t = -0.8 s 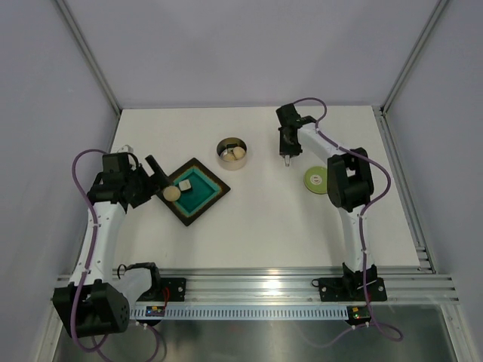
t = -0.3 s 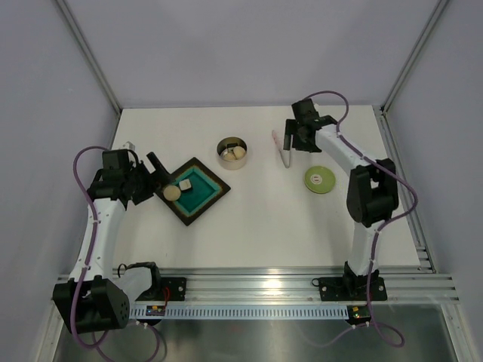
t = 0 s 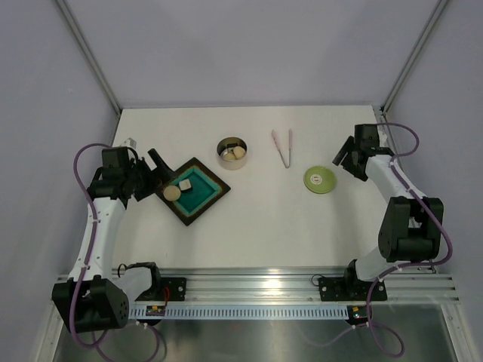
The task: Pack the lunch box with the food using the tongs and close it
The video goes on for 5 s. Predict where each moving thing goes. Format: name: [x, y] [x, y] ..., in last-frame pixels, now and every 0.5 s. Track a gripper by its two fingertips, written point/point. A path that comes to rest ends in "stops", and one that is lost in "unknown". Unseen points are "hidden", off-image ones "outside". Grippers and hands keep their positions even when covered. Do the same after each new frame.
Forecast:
round metal lunch box: [232, 153] [232, 153] [232, 153] [232, 153] [232, 153] [233, 155] [241, 166] [249, 174] [253, 177] stops
round green lid: [319, 179] [319, 179] [318, 177] [319, 177] [319, 181] [318, 183] [316, 179] [295, 171] [270, 167] [258, 169] [252, 171]
robot's left gripper: [156, 189]/[176, 175] [157, 188]/[177, 174] [172, 177]/[193, 165] [185, 147]/[204, 133] [206, 136]/[223, 123] [220, 140]/[237, 128] [230, 155]/[246, 144] [240, 166]/[258, 157] [215, 150]/[235, 139] [211, 154]/[231, 143] [217, 158]/[238, 149]
robot's right gripper: [337, 164]/[354, 174] [333, 181]/[340, 187] [331, 181]/[331, 181] [335, 183]/[335, 183] [335, 188]/[335, 188] [335, 191]/[335, 191] [335, 188]/[335, 188] [309, 176]/[309, 176] [281, 165]/[281, 165] [275, 171]/[275, 171] [268, 171]/[268, 171]

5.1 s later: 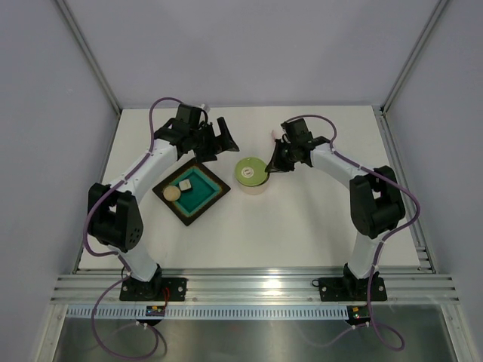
robot's left gripper: [218, 158]/[238, 149] [223, 161]/[243, 152] [230, 164]/[250, 156] [239, 166]/[256, 159] [241, 164]/[258, 156] [245, 159]/[245, 159] [239, 159]/[239, 159] [245, 170]/[245, 170] [245, 170]/[245, 170] [242, 169]/[243, 169] [226, 160]/[230, 160]
robot's right gripper: [267, 171]/[267, 171] [269, 171]/[269, 171] [270, 172]/[270, 172] [270, 172]/[271, 173] [266, 166]/[276, 168] [260, 158]/[260, 158] [261, 159]/[261, 159] [257, 169]/[257, 169] [261, 168]/[261, 168] [263, 173]/[263, 173] [275, 143]/[298, 145]

